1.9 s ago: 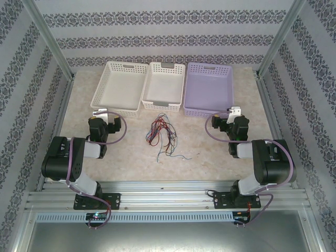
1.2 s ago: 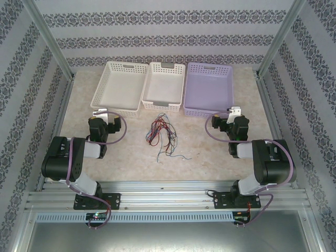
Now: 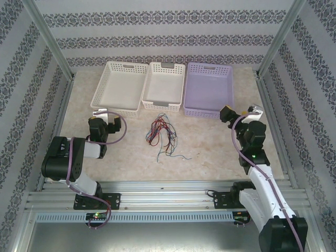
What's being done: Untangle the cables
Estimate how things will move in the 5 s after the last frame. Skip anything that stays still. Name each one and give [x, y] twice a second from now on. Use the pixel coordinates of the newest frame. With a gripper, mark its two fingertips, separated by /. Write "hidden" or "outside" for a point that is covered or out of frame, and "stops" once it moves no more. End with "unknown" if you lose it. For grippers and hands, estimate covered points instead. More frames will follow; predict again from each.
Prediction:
robot's left gripper: [98, 117]/[116, 117] [98, 117]/[116, 117] [98, 117]/[116, 117] [93, 102]/[112, 100] [107, 111]/[121, 106] [129, 140]/[142, 137] [130, 150]/[144, 148] [130, 152]/[144, 150] [132, 154]/[145, 152] [136, 144]/[150, 141] [143, 144]/[155, 141]
robot's right gripper: [226, 106]/[241, 112] [223, 110]/[236, 117] [211, 116]/[225, 121] [189, 126]/[206, 125] [177, 135]/[193, 132] [166, 127]/[178, 124] [162, 127]/[172, 124] [161, 126]/[168, 124] [162, 130]/[163, 130] [163, 135]/[163, 135] [163, 136]/[163, 136]

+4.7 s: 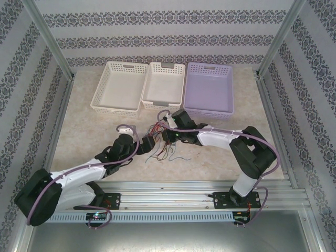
tangled red, blue and black cable bundle: [161, 139] [161, 140] [160, 139] [160, 139] [162, 140] [164, 141] [166, 142] [167, 142] [168, 141] [167, 140] [164, 140]
single red cable: [160, 134] [160, 135] [160, 134] [160, 134] [162, 134] [164, 135] [166, 136] [167, 137] [169, 135] [166, 136] [164, 139]
robot's left gripper: [139, 142]/[153, 139] [144, 145]/[156, 142] [150, 146]/[158, 144] [153, 146]/[153, 146] [146, 146]/[146, 146] [143, 141]/[151, 141] [149, 141]/[159, 144] [151, 144]/[161, 147] [159, 143]/[159, 143] [151, 136]/[152, 136] [146, 131]/[146, 131]
robot's right gripper: [163, 136]/[163, 136] [162, 137]/[162, 137] [160, 137]/[160, 137] [161, 135]/[161, 135] [174, 135]/[174, 135] [176, 137]/[176, 137] [173, 136]/[173, 136] [171, 135]/[171, 135] [173, 133]/[173, 133] [187, 133]/[187, 133] [188, 137]/[190, 137]

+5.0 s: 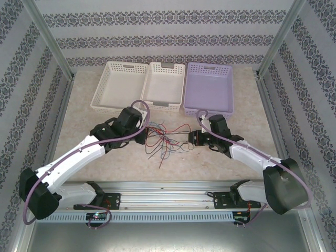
tangled red, blue and black cable bundle: [164, 140] [165, 140] [167, 139] [166, 139] [166, 139] [167, 139] [169, 140] [169, 140] [166, 138] [159, 135] [159, 134]
single red cable: [164, 139] [164, 138] [167, 136] [167, 136] [168, 136] [169, 137] [172, 137] [177, 135] [190, 131] [216, 129] [215, 123]
robot's left gripper: [146, 131]/[146, 131] [152, 130]/[152, 130] [154, 129]/[154, 130] [155, 130]/[156, 130] [155, 129]/[155, 129] [157, 130]/[157, 130] [158, 132]/[158, 132] [157, 132]/[158, 132] [152, 129]/[152, 129] [148, 127]/[148, 127] [148, 127]/[148, 127]
robot's right gripper: [188, 137]/[190, 137] [184, 136]/[192, 136] [176, 139]/[183, 138] [172, 129]/[179, 132] [174, 129]/[179, 133] [175, 128]/[179, 131] [176, 124]/[178, 126] [185, 120]/[185, 120] [213, 123]/[213, 123] [230, 123]/[230, 123] [224, 113]/[224, 113]

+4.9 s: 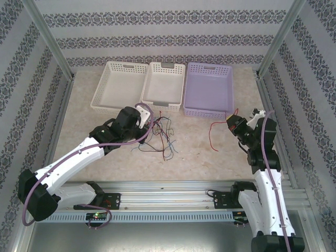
single red cable: [219, 125] [199, 113] [180, 99] [169, 90] [167, 90] [167, 94] [176, 88] [190, 83] [192, 87] [194, 91] [195, 91]
robot's right gripper: [228, 117]/[228, 117] [204, 103]/[204, 103] [182, 81]/[182, 81] [169, 78]/[169, 78] [167, 79]/[167, 79] [167, 83]/[167, 83] [173, 73]/[173, 73] [201, 80]/[201, 80] [200, 84]/[203, 86] [188, 85]/[194, 88] [178, 125]/[185, 124]

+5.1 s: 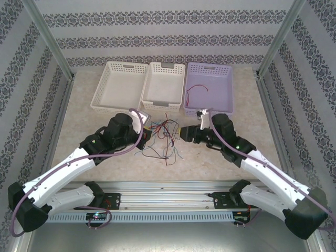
tangled red, blue and black cable bundle: [163, 138] [164, 139] [165, 139] [166, 139] [168, 140] [169, 142] [171, 144] [174, 149] [175, 148] [178, 146] [185, 143]
robot's left gripper: [151, 131]/[151, 131] [153, 133]/[153, 133] [154, 133]/[154, 133] [152, 133]/[152, 133] [151, 133]/[151, 133] [150, 135]/[151, 135] [160, 140]/[161, 140] [162, 143]/[162, 143] [162, 145]/[162, 145] [158, 146]/[162, 148] [157, 146]/[164, 151]
robot's right gripper: [179, 130]/[186, 129] [175, 137]/[181, 136] [170, 139]/[176, 139] [176, 138]/[176, 138] [193, 133]/[193, 133] [198, 131]/[203, 133] [179, 133]/[185, 133] [171, 128]/[177, 127] [175, 129]/[175, 129] [192, 121]/[192, 121] [198, 116]/[198, 116]

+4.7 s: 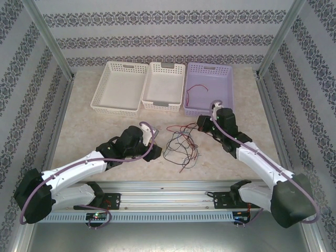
tangled red, blue and black cable bundle: [183, 144] [187, 142] [188, 141] [189, 140] [187, 140] [185, 138] [183, 136] [183, 136] [183, 136] [182, 135] [180, 134]
robot's left gripper: [157, 146]/[162, 149] [160, 145]/[169, 151] [169, 146]/[179, 153] [172, 142]/[183, 149] [177, 139]/[183, 143] [172, 144]/[178, 148] [157, 134]/[167, 139] [156, 135]/[166, 139] [155, 134]/[164, 137] [157, 133]/[159, 134] [158, 133]/[158, 133]
robot's right gripper: [198, 118]/[198, 118] [194, 116]/[194, 116] [192, 113]/[192, 113] [188, 113]/[188, 113] [187, 113]/[187, 113] [188, 123]/[191, 124] [181, 143]/[188, 143] [178, 143]/[185, 144] [178, 145]/[185, 145] [176, 148]/[184, 148] [175, 150]/[183, 150]

